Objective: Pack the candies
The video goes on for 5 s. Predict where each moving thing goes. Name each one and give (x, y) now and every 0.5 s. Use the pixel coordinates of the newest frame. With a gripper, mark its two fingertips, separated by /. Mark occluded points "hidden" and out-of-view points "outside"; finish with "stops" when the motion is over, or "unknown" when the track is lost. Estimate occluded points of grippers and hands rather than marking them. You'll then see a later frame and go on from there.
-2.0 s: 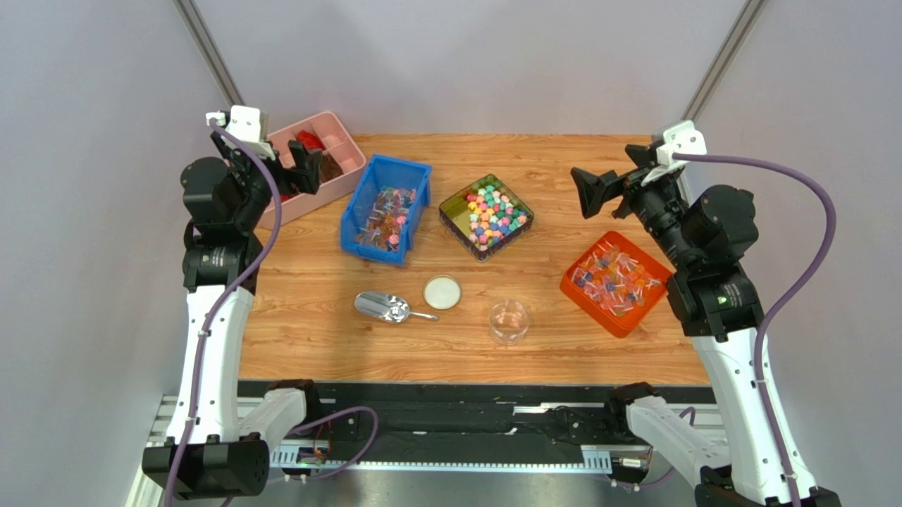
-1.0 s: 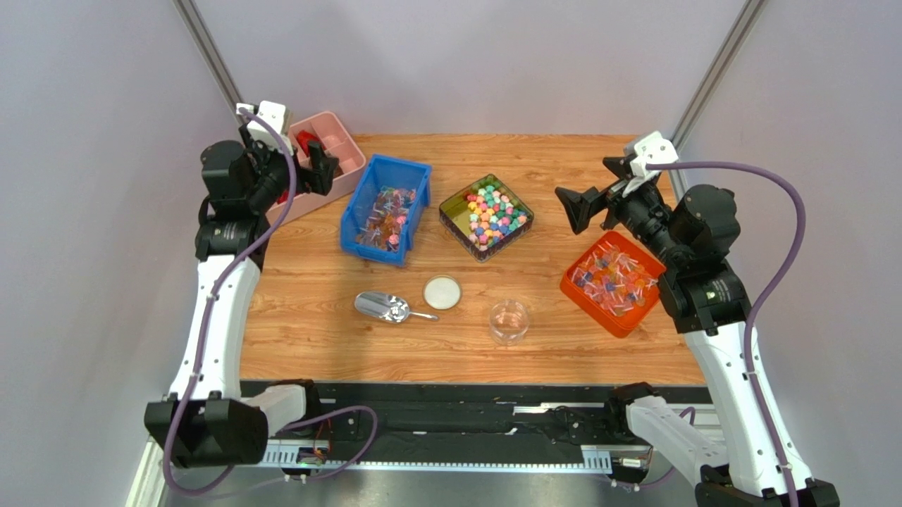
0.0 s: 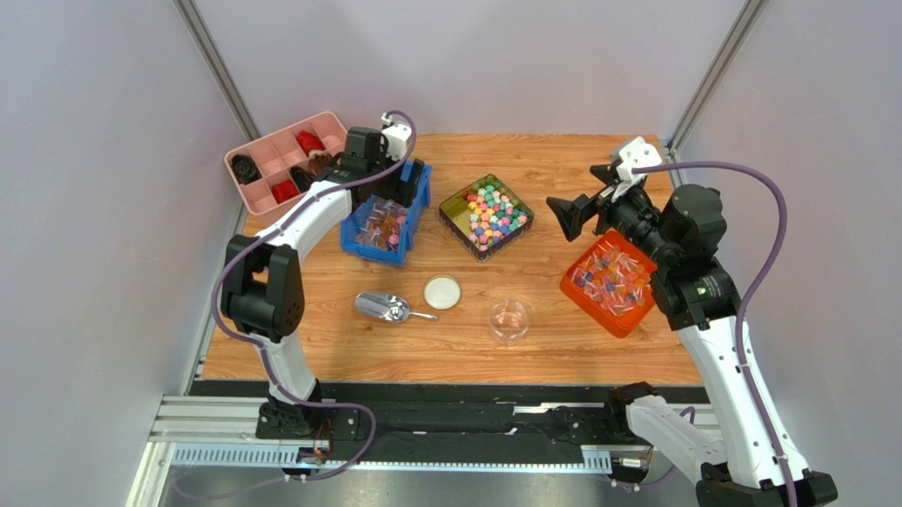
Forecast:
blue candy bin: (385, 210) (385, 210) (385, 210) (381, 205) (370, 213) (339, 231) (315, 248) (300, 265) (269, 279) (243, 289) (224, 288)
robot's left gripper: (386, 180)/(417, 194) (402, 191)/(432, 207) (409, 197)/(421, 202) (408, 198)/(412, 199) (398, 205)/(401, 206) (355, 223)/(358, 224) (335, 236)/(338, 237) (321, 256)/(324, 256) (296, 265)/(299, 265) (270, 274)/(273, 275) (250, 273)/(254, 273)
robot's right gripper: (548, 198)/(589, 168) (545, 200)/(585, 170) (545, 200)/(584, 170) (543, 201)/(583, 170) (542, 202)/(581, 171) (540, 203)/(579, 172) (539, 204)/(577, 172) stops

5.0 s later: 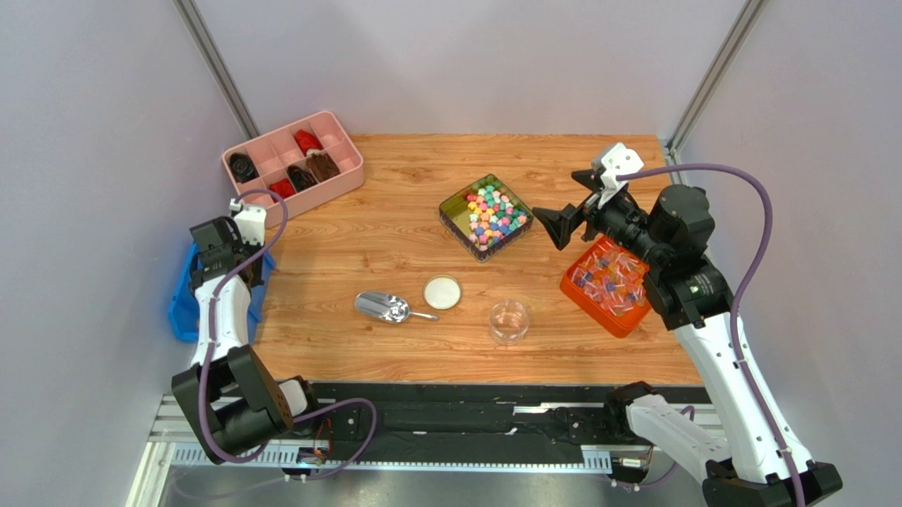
square tin of colorful candies: (486, 215) (486, 215) (486, 215) (486, 215) (486, 215) (486, 215) (486, 215) (486, 215) (459, 225) (439, 224) (416, 233)
robot's left gripper: (250, 273)/(253, 274) (243, 277)/(269, 280) (236, 242)/(277, 249) (322, 202)/(355, 222) (399, 175)/(425, 200) (433, 174)/(455, 199) (439, 190)/(455, 208) (442, 200)/(449, 208) (422, 215)/(423, 216) (394, 217)/(394, 217) (372, 232)/(372, 233)
robot's right gripper: (534, 209)/(570, 175) (533, 209)/(570, 175) (533, 209)/(569, 175) (530, 212)/(565, 178) (527, 212)/(561, 179) (525, 212)/(558, 180) (523, 214)/(557, 181) (522, 214)/(555, 182) stops

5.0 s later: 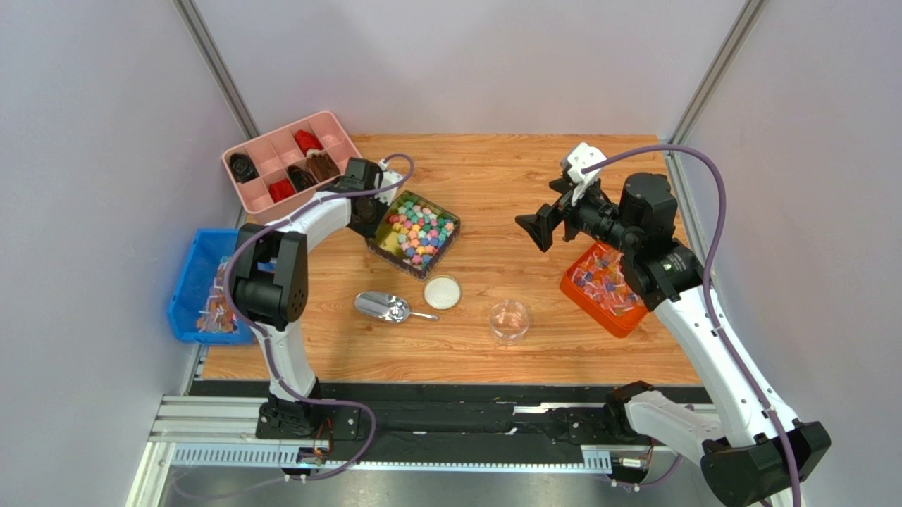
metal scoop: (389, 307) (389, 307) (389, 307) (389, 307) (389, 307) (392, 307) (385, 290) (372, 261) (367, 252) (368, 251) (387, 241)
clear round jar: (509, 321) (509, 321) (509, 321) (509, 321) (509, 321) (509, 321) (509, 321) (508, 322) (499, 317) (482, 301) (479, 294)
robot's left gripper: (370, 233)/(371, 234) (346, 222)/(375, 236) (344, 247)/(369, 267) (356, 279)/(373, 300) (362, 294)/(370, 305) (370, 302)/(370, 302) (364, 287)/(364, 287) (350, 262)/(350, 262) (343, 256)/(343, 256) (343, 256)/(343, 256) (352, 237)/(352, 237)
robot's right gripper: (517, 218)/(548, 185) (515, 219)/(546, 186) (513, 220)/(543, 187) (511, 222)/(541, 187) (511, 222)/(542, 187) (506, 229)/(532, 197) (510, 289)/(523, 264) (528, 327)/(533, 312) (525, 336)/(531, 320) (496, 310)/(502, 296) (493, 276)/(498, 255)

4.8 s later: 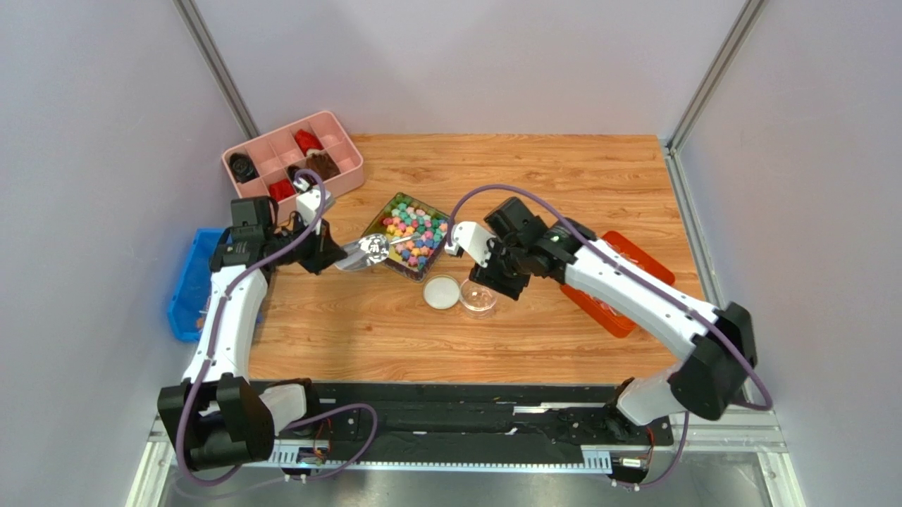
metal scoop: (371, 249) (421, 224) (427, 242) (427, 250) (427, 251) (435, 257) (442, 260) (444, 258) (444, 257) (443, 258) (456, 244)
robot's left gripper: (346, 254)/(346, 254) (400, 219)/(400, 219) (423, 244)/(423, 244) (426, 247)/(426, 247) (426, 251)/(426, 251) (427, 260)/(427, 260) (432, 260)/(432, 260) (438, 253)/(438, 253) (435, 252)/(435, 252) (428, 244)/(423, 264) (383, 208)/(402, 234)
robot's right gripper: (498, 292)/(504, 272) (483, 268)/(486, 250) (481, 261)/(484, 244) (474, 270)/(476, 258) (471, 268)/(472, 261) (472, 276)/(473, 267) (475, 279)/(477, 266) (478, 274)/(479, 264) (477, 268)/(477, 267) (471, 269)/(472, 268) (490, 258)/(490, 256)

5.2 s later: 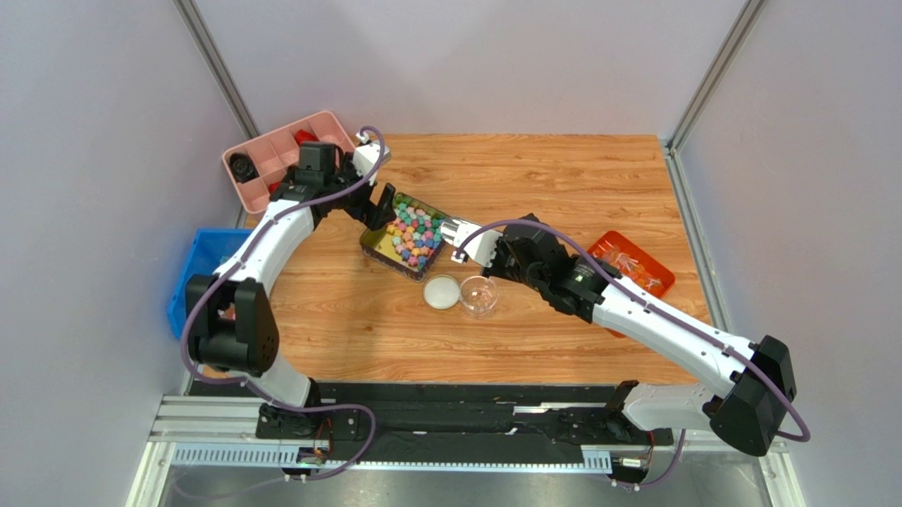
square tin of colorful candies: (407, 235) (407, 235) (407, 235) (407, 235) (406, 235) (402, 236) (394, 238) (381, 226) (377, 217) (377, 220) (384, 231)
metal scoop: (467, 234) (483, 220) (484, 221) (485, 221) (481, 223) (475, 224) (465, 208) (426, 186) (394, 209) (388, 222) (403, 215)
robot's left gripper: (371, 196)/(396, 217) (367, 181)/(391, 197) (379, 180)/(401, 195) (381, 193)/(397, 205) (384, 198)/(398, 209) (394, 205)/(394, 205) (376, 213)/(376, 213) (361, 190)/(361, 190) (352, 186)/(352, 186) (354, 191)/(354, 191) (368, 204)/(368, 204)
robot's right gripper: (498, 250)/(499, 249) (514, 239)/(514, 238) (515, 240)/(515, 239) (515, 240)/(516, 239) (512, 242)/(512, 241) (508, 245)/(509, 244) (497, 220)/(498, 219) (470, 200)/(471, 199) (449, 206)/(449, 205) (437, 221)/(437, 220) (423, 207)/(422, 206)

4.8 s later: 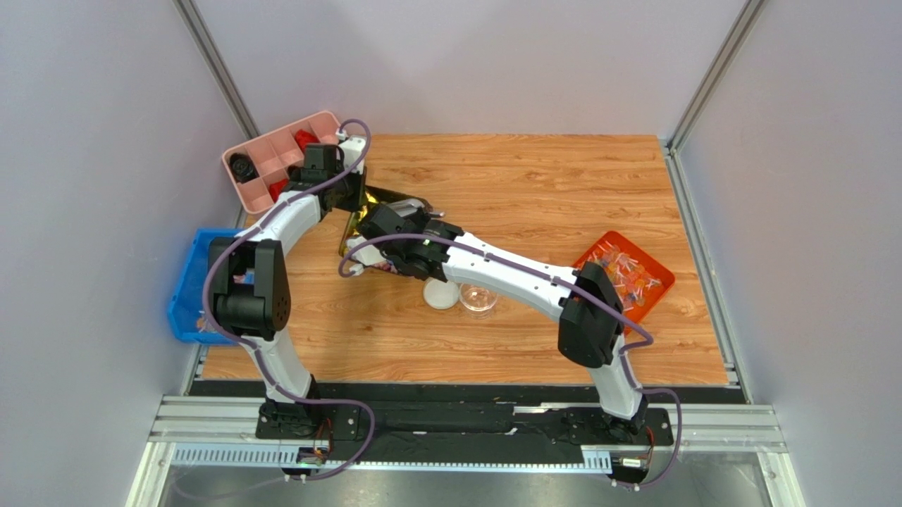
metal scoop: (404, 215) (401, 213) (398, 218) (394, 228) (388, 242) (383, 251) (382, 255) hidden hidden hidden hidden
robot's right gripper: (427, 213)/(426, 212) (419, 208)/(419, 207) (414, 211)/(414, 210) (425, 224)/(424, 224) (418, 234)/(417, 233) (410, 245)/(409, 244) (402, 254)/(402, 253) stops

